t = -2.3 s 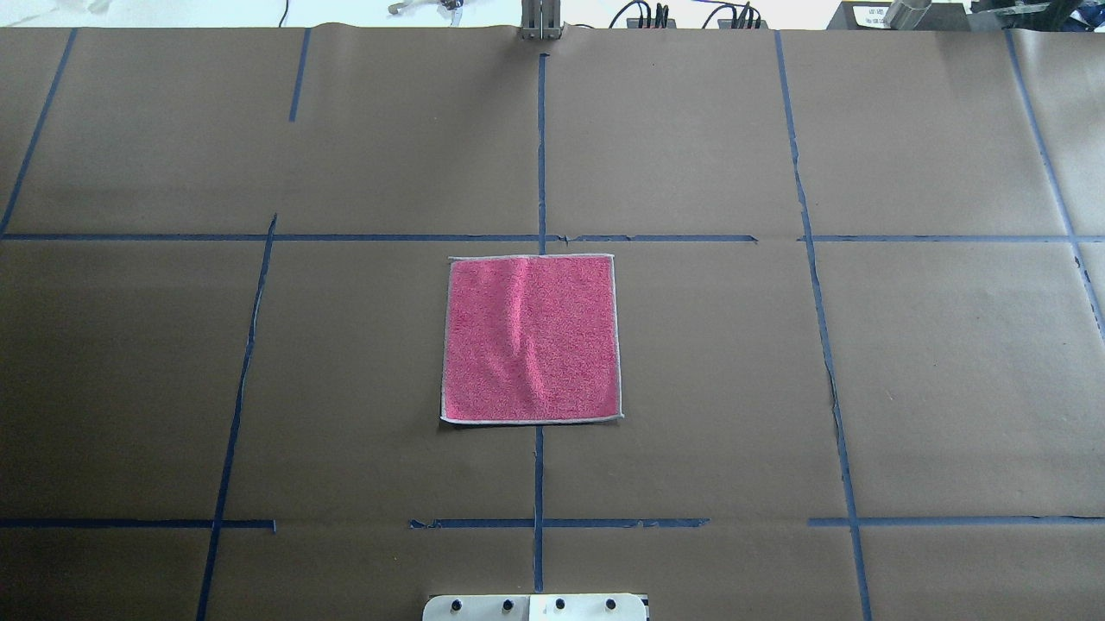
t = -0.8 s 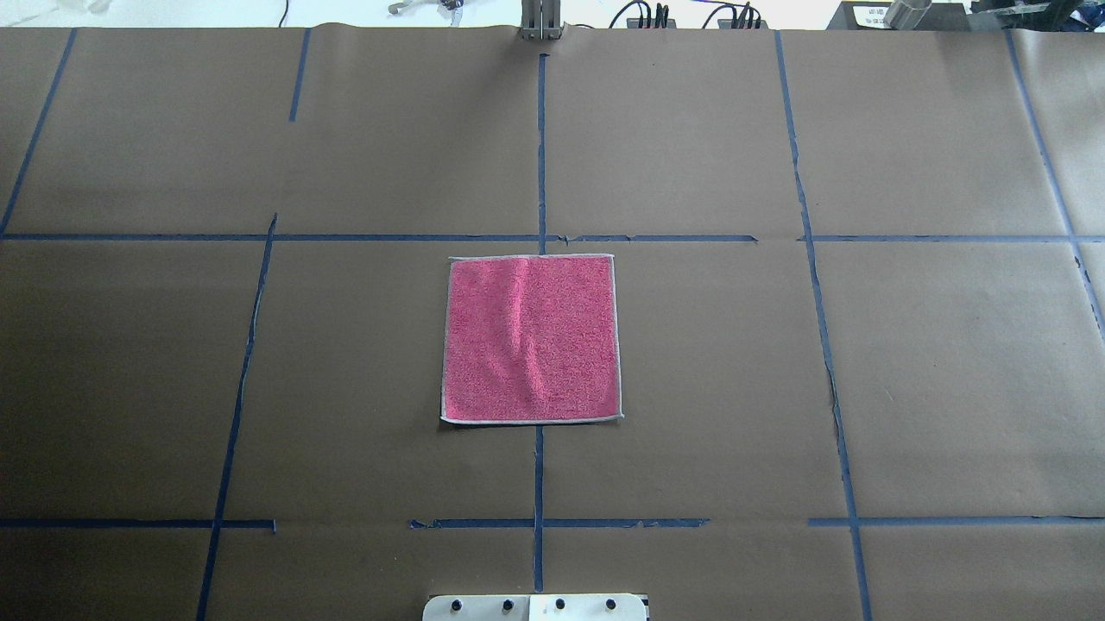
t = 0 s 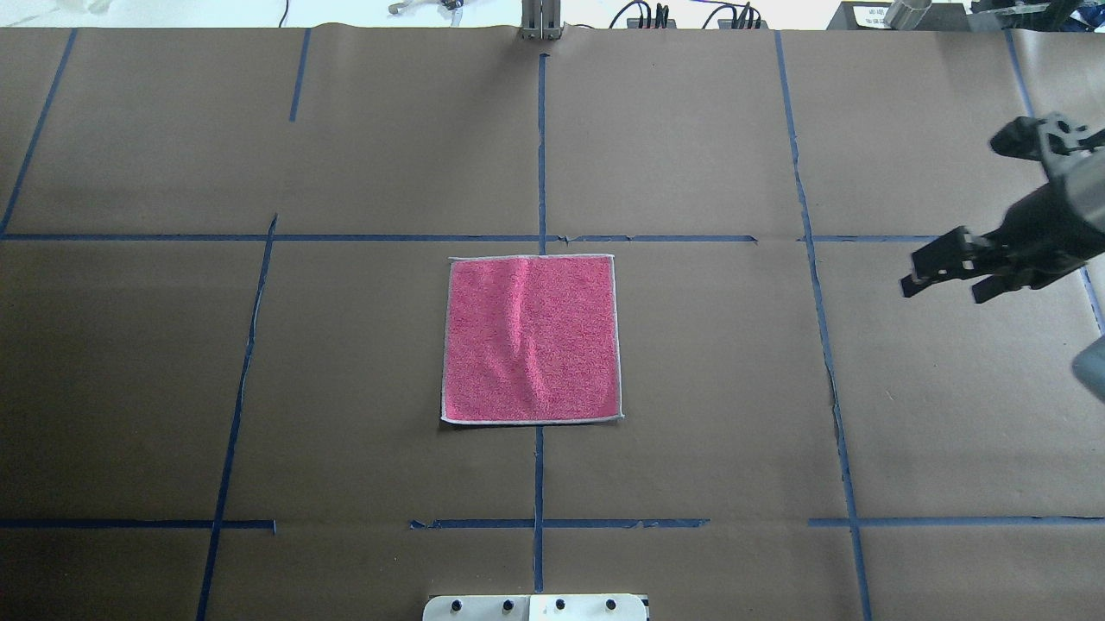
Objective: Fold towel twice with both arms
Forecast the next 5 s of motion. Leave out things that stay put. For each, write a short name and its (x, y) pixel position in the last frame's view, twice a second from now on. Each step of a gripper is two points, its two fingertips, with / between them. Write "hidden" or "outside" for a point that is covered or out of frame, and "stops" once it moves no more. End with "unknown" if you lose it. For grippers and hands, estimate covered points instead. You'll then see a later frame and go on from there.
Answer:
robot's left gripper: outside outside outside outside outside outside outside outside outside outside (117, 304)/(178, 280)
robot's right gripper: (904, 292)/(970, 297) (691, 352)/(761, 368) (611, 407)/(675, 430) (597, 407)/(655, 433) (591, 409)/(648, 435) (592, 408)/(645, 433) (592, 406)/(638, 428) (602, 410)/(628, 423) (612, 414)/(612, 414) (614, 408)/(614, 408) (618, 404)/(619, 405)

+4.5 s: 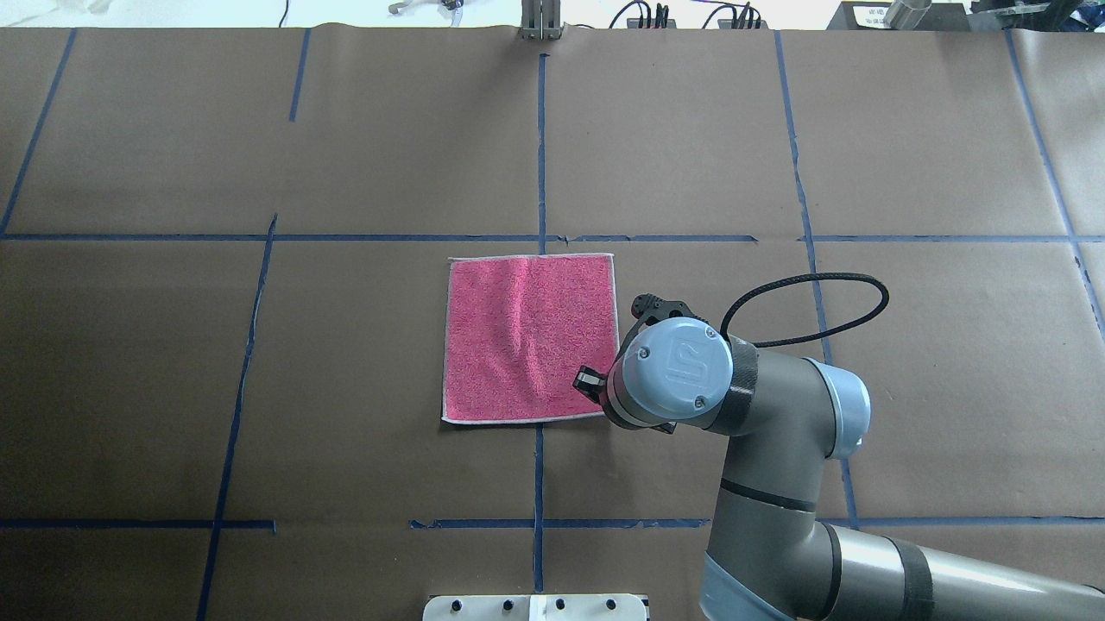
robot's left gripper: outside (117, 304)/(178, 280) (294, 368)/(349, 335) (399, 418)/(454, 382) (421, 435)/(472, 402) (428, 437)/(477, 405) (432, 438)/(476, 411) (442, 439)/(471, 421) (448, 436)/(467, 425) (453, 434)/(463, 427) (468, 426)/(468, 426)

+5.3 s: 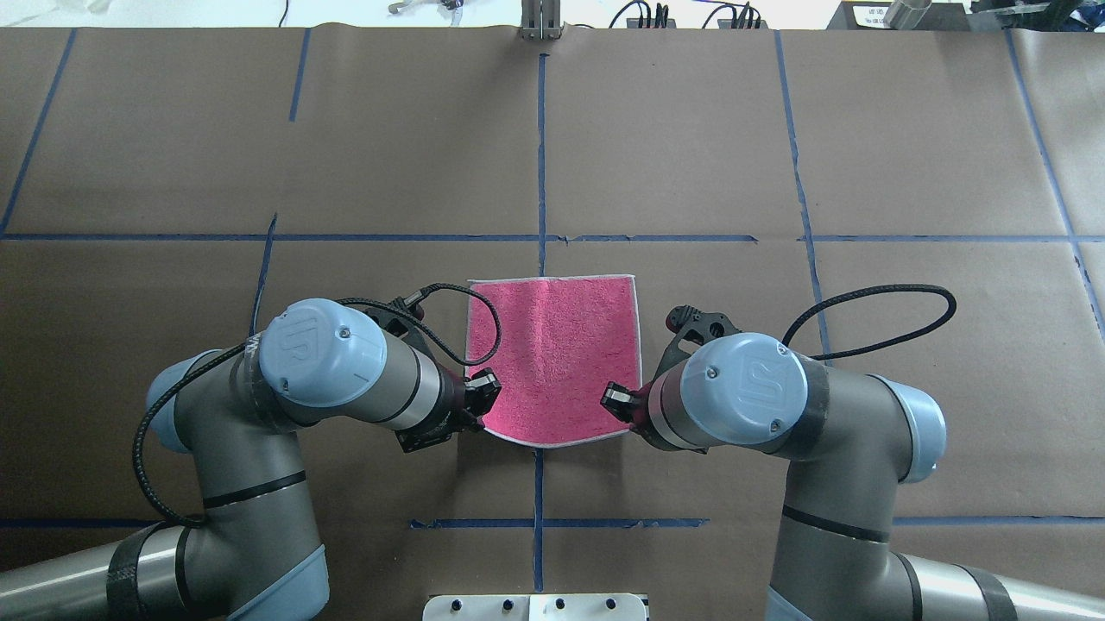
pink and gray towel: (554, 359) (561, 359) (559, 336) (560, 330) (561, 324) stops
robot's left gripper: (475, 425)/(476, 424) (474, 402)/(475, 401) (474, 346)/(475, 346) (480, 315)/(481, 315) (479, 307)/(479, 306) (481, 296)/(486, 292) (469, 303)/(503, 274) (463, 334)/(501, 299) (458, 375)/(493, 338) stops
robot's right gripper: (636, 425)/(636, 425) (642, 418)/(642, 418) (637, 341)/(637, 342) (636, 304)/(636, 305) (636, 298)/(637, 298) (633, 291)/(635, 292) (621, 288)/(652, 307) (622, 261)/(680, 298) (646, 245)/(706, 283) (657, 245)/(718, 284) (659, 247)/(720, 286)

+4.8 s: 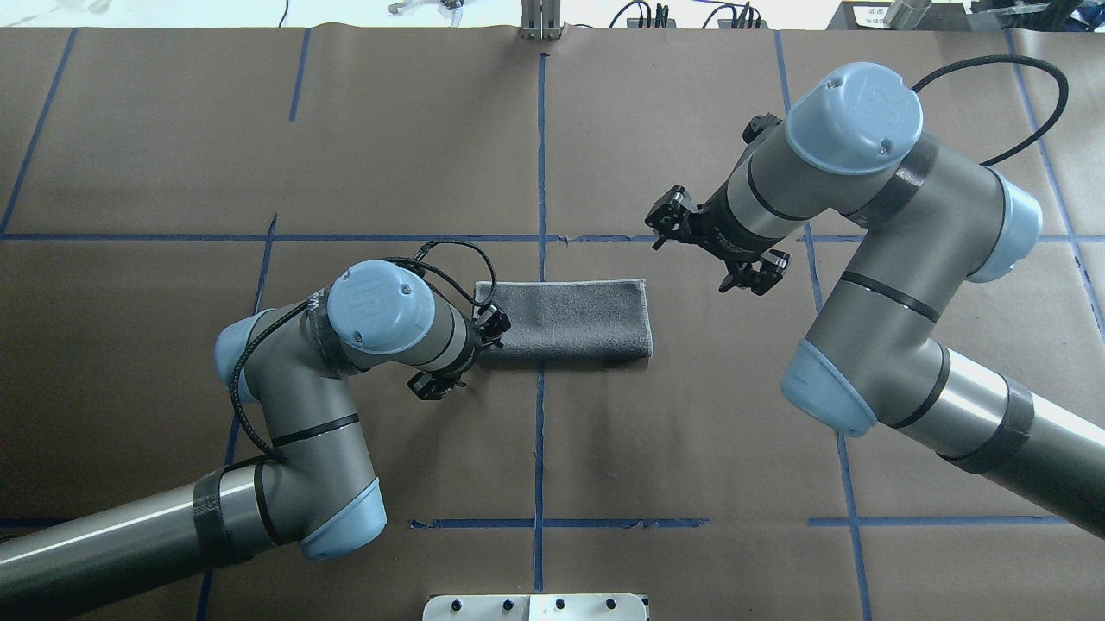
pink and gray towel: (561, 321) (561, 321) (562, 321) (563, 321) (569, 320) (588, 318) (612, 316) (624, 316) (631, 317) stops
robot's left gripper: (460, 381)/(495, 346) (459, 373)/(491, 340) (459, 369)/(485, 343) (473, 357)/(478, 352) (478, 331)/(478, 330) (527, 306)/(528, 305) (599, 312)/(600, 311) (649, 309)/(649, 309) (664, 302)/(688, 288) (634, 300)/(692, 268) (517, 294)/(576, 272)
robot's right gripper: (659, 246)/(720, 285) (657, 251)/(718, 289) (654, 254)/(715, 291) (652, 254)/(713, 291) (657, 249)/(718, 287) (714, 227)/(777, 266) (750, 217)/(813, 255) (756, 219)/(820, 258) (788, 227)/(853, 266) (796, 227)/(862, 266) (811, 225)/(880, 252)

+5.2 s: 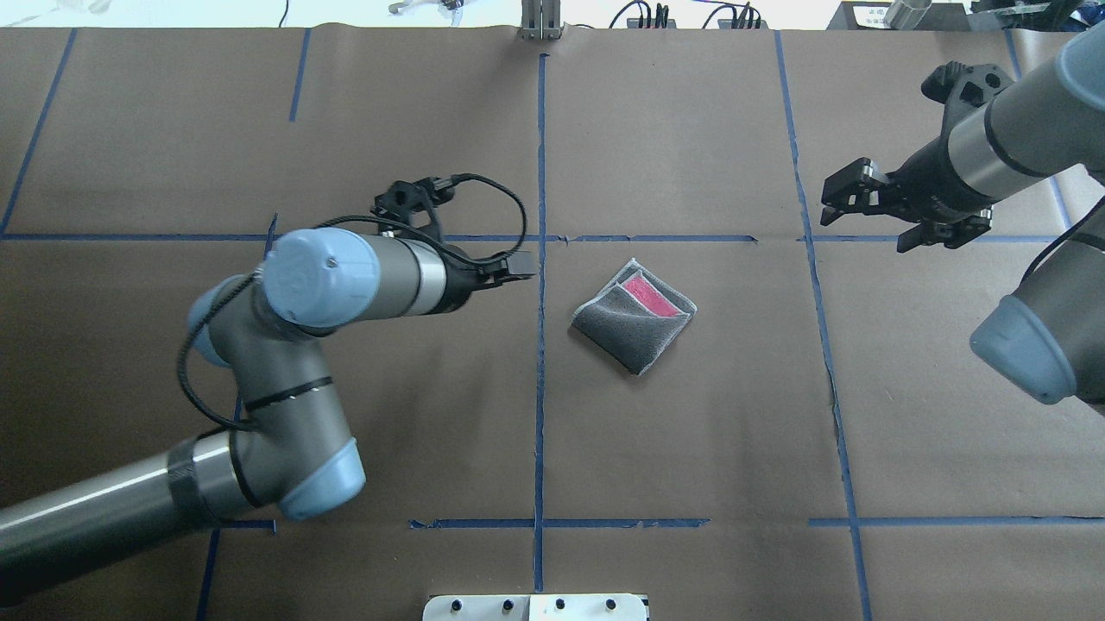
robot's left gripper: (463, 286)/(522, 270) (287, 249)/(344, 248) (98, 234)/(154, 246) outside outside outside outside outside outside outside outside
robot's right gripper: (829, 219)/(899, 243) (929, 211)/(1000, 222) (1046, 228)/outside (1103, 250)/outside outside outside outside outside outside outside outside

